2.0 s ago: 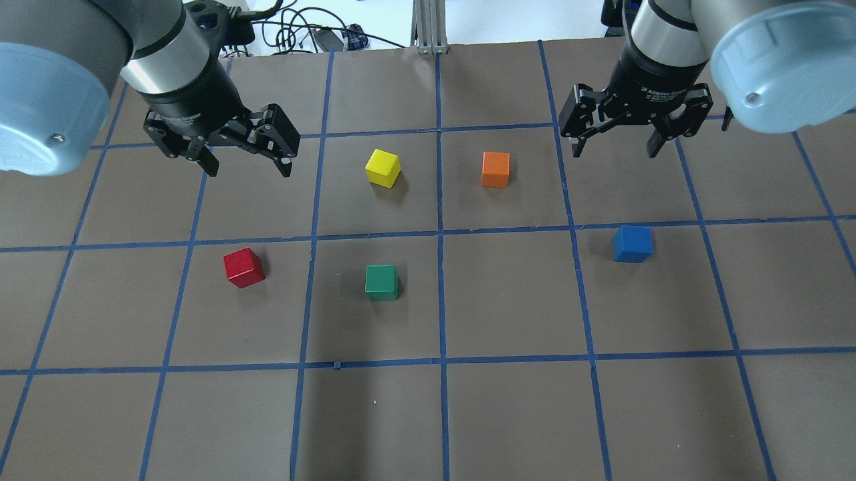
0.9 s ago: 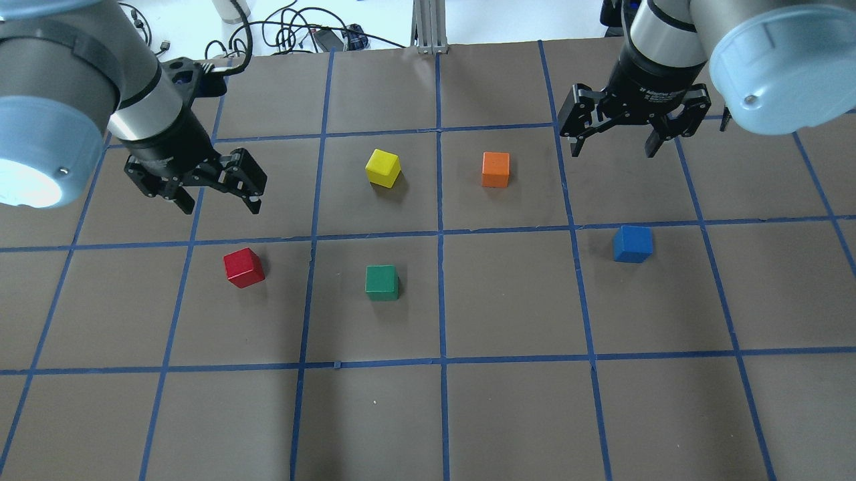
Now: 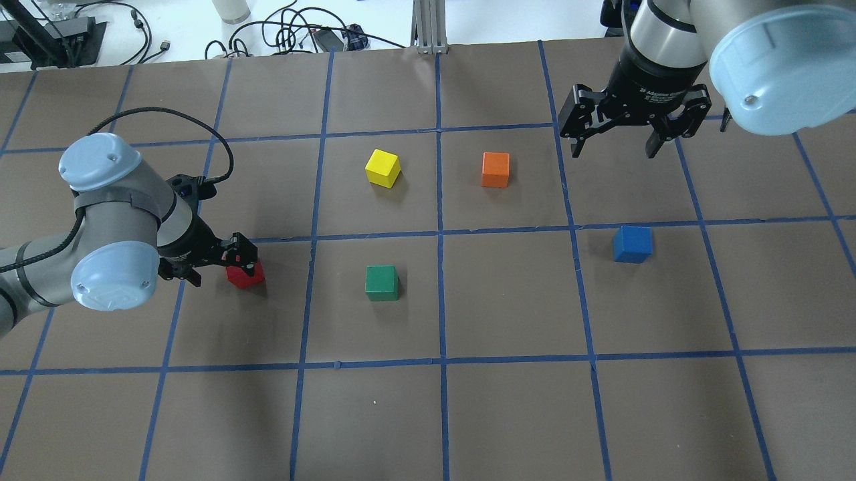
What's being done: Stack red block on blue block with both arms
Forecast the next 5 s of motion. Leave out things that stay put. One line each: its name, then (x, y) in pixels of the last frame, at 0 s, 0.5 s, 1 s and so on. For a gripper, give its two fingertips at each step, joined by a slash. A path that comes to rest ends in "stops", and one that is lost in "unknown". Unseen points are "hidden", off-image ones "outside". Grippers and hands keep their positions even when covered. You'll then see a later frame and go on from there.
red block: (243, 267) (243, 267) (245, 265) (251, 245) (322, 227) (394, 208) (452, 218) (472, 243) (481, 258) stops
robot's left gripper: (202, 281)/(250, 271) (216, 277)/(262, 264) (229, 272)/(265, 263) (237, 245)/(265, 242) (305, 197)/(334, 199) (383, 200)/(413, 201) (437, 219)/(466, 219) (456, 245)/(484, 244) (464, 260)/(493, 259) (448, 249)/(497, 249) (370, 205)/(424, 201)
robot's right gripper: (578, 151)/(646, 152) (579, 152)/(647, 152) (580, 155)/(648, 155) (584, 153)/(652, 153) (588, 153)/(657, 152) (597, 153)/(667, 151) (599, 151)/(669, 149) (599, 151)/(670, 149) (600, 150)/(670, 149) (599, 151)/(669, 150) (593, 154)/(663, 153)

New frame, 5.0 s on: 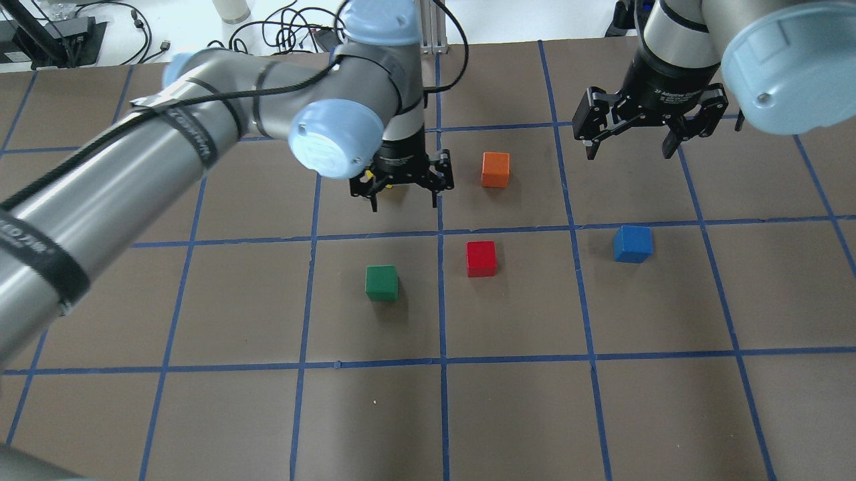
robot's left gripper: (378, 208)/(432, 204) (261, 179)/(324, 173) (209, 205)/(274, 200) (220, 196)/(284, 190) stops
robot's right gripper: (593, 154)/(663, 152) (592, 154)/(661, 153) (591, 154)/(660, 153) (591, 155)/(660, 154) (588, 158)/(657, 157) (521, 188)/(583, 192) (472, 212)/(525, 214) (455, 236)/(505, 237) (460, 253)/(509, 253) (464, 262)/(510, 260) (472, 252)/(500, 250)

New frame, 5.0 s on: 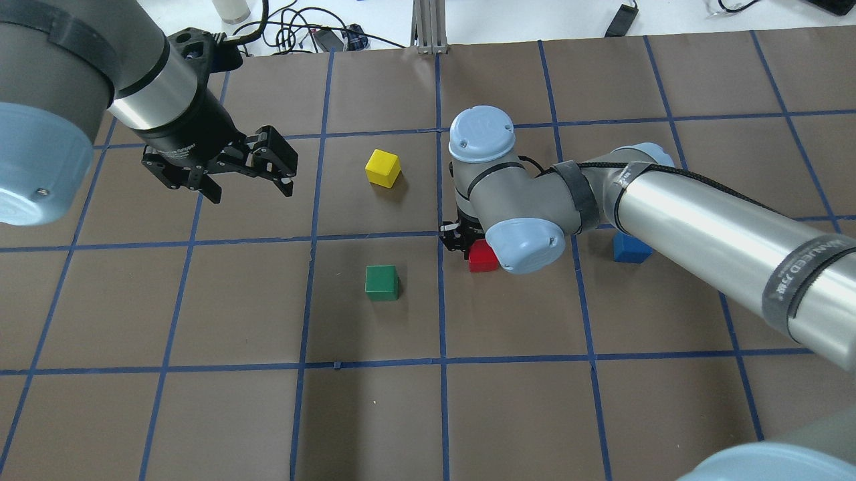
red block: (483, 254) (515, 232) (585, 222) (622, 223) (652, 224) (650, 224) (648, 225) (648, 227) (647, 229) stops
robot's right gripper: (471, 254)/(500, 251) (497, 230)/(527, 228) (573, 221)/(606, 219) (617, 223)/(650, 221) (638, 223)/(670, 221) (636, 221)/(667, 219) (635, 223)/(666, 221) (634, 224)/(665, 223) (633, 227)/(664, 226) stops

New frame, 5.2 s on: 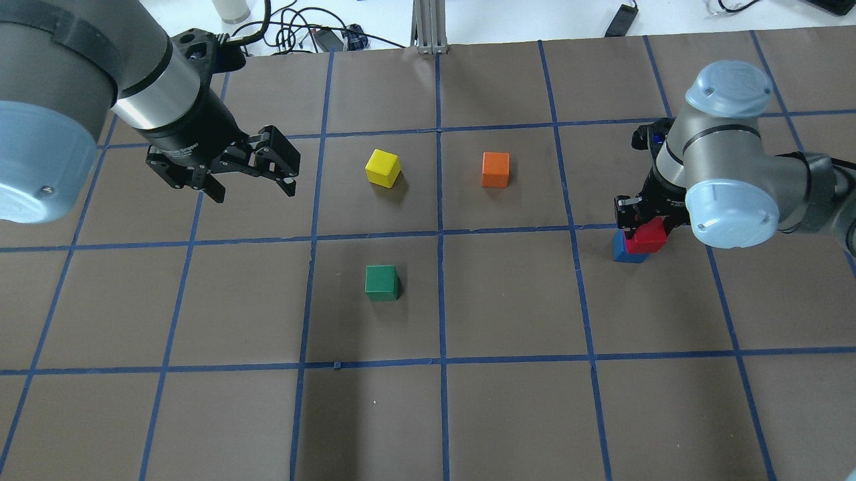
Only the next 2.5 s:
robot's left gripper: (226, 196)/(290, 190) (225, 196)/(290, 190) (225, 196)/(290, 189) (224, 193)/(289, 187) (220, 185)/(286, 179) (213, 171)/(280, 166)
robot's right gripper: (631, 233)/(662, 231) (626, 225)/(672, 222) (642, 185)/(701, 182) (596, 155)/(664, 155) (578, 142)/(649, 142) (574, 141)/(643, 142)

